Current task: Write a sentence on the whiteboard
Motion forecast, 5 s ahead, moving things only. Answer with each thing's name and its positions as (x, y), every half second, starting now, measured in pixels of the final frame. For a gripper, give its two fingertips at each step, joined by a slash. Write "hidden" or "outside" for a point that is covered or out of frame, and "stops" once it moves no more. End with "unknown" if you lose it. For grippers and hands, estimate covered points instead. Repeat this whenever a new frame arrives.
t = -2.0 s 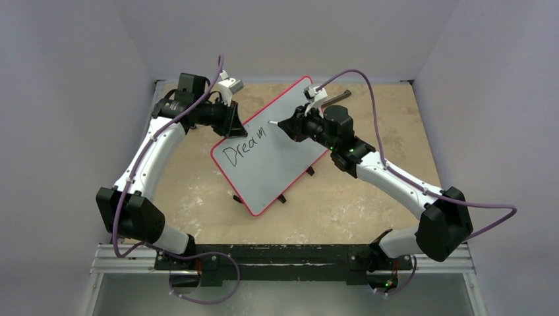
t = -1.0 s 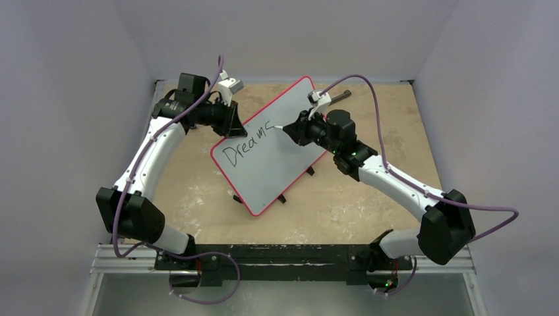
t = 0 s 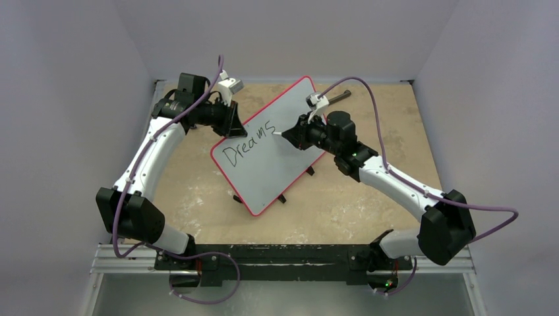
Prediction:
white marker: (283, 134) (286, 128) (282, 153) (264, 164) (248, 173) (248, 173) (251, 174) (254, 178) (252, 171) stops
robot's right gripper: (284, 133)/(285, 132) (289, 127)/(290, 126) (284, 153)/(285, 151) (262, 172)/(263, 171) (250, 172)/(251, 170) (250, 171)/(251, 170) (252, 171)/(253, 169) (255, 177)/(256, 175) (253, 169)/(254, 168) stops

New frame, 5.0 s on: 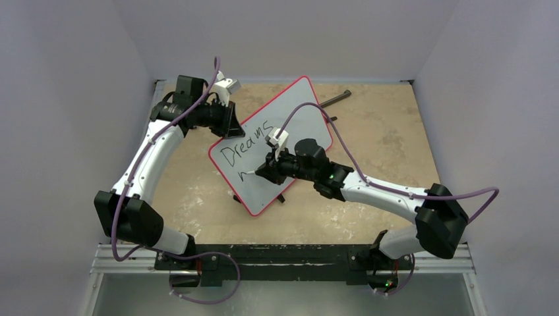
white marker: (256, 173) (258, 168) (260, 163) (263, 158) (263, 163) (264, 169) (263, 165) (262, 157) (261, 159) (261, 161) (266, 154)
robot's right gripper: (257, 170)/(258, 168) (257, 167)/(258, 165) (259, 164)/(260, 162) (263, 157)/(265, 155) (262, 159)/(264, 157) (262, 165)/(263, 163) (265, 166)/(267, 165) (261, 155)/(263, 153) (261, 158)/(263, 156) (261, 159)/(262, 158) (269, 151)/(271, 150)

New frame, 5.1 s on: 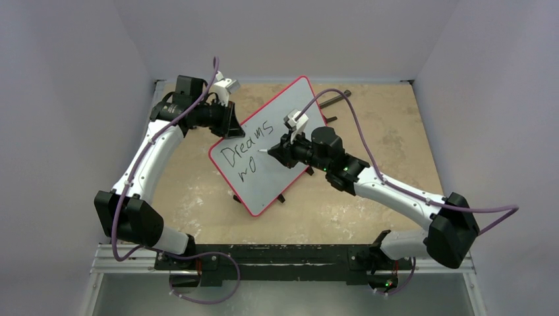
white marker: (268, 152) (266, 154) (269, 159) (271, 161) (271, 161) (269, 157) (271, 153) (273, 149) (274, 148) (275, 149) (279, 146)
robot's right gripper: (269, 150)/(271, 148) (267, 152)/(268, 150) (269, 156)/(271, 155) (271, 160)/(273, 159) (270, 159)/(272, 158) (269, 155)/(270, 153) (272, 150)/(273, 149) (274, 147)/(275, 145) (274, 147)/(276, 146) (275, 147)/(277, 146) (279, 144)/(281, 142)

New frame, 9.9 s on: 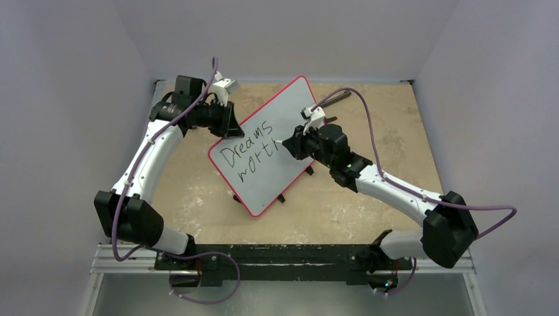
white marker: (285, 143) (288, 140) (289, 143) (290, 145) (284, 158) (274, 177) (265, 186) (261, 183) (256, 180) (269, 196) (261, 185)
robot's right gripper: (285, 141)/(286, 140) (288, 138)/(290, 138) (290, 144)/(292, 144) (293, 143)/(295, 142) (287, 156)/(288, 155) (272, 180)/(274, 178) (265, 191)/(266, 189) (256, 179)/(258, 177) (256, 178)/(258, 176) (269, 194)/(270, 192) (261, 184)/(262, 182)

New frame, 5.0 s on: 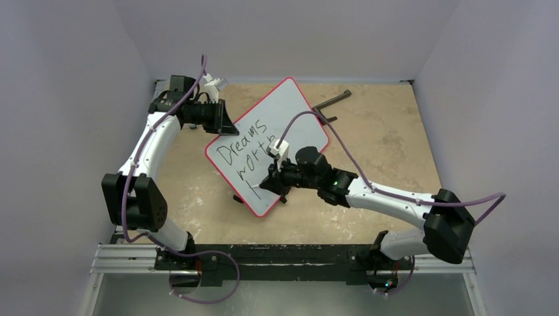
white marker: (261, 185) (256, 181) (258, 176) (264, 180) (263, 185) (260, 184) (263, 180) (266, 176) (268, 177) (272, 178) (271, 172)
robot's right gripper: (261, 184)/(262, 182) (255, 178)/(257, 177) (258, 173)/(260, 172) (265, 179)/(266, 178) (262, 184)/(263, 183) (258, 183)/(259, 181) (267, 170)/(268, 169) (266, 173)/(267, 172) (268, 177)/(269, 175) (273, 180)/(274, 179) (269, 168)/(270, 167)

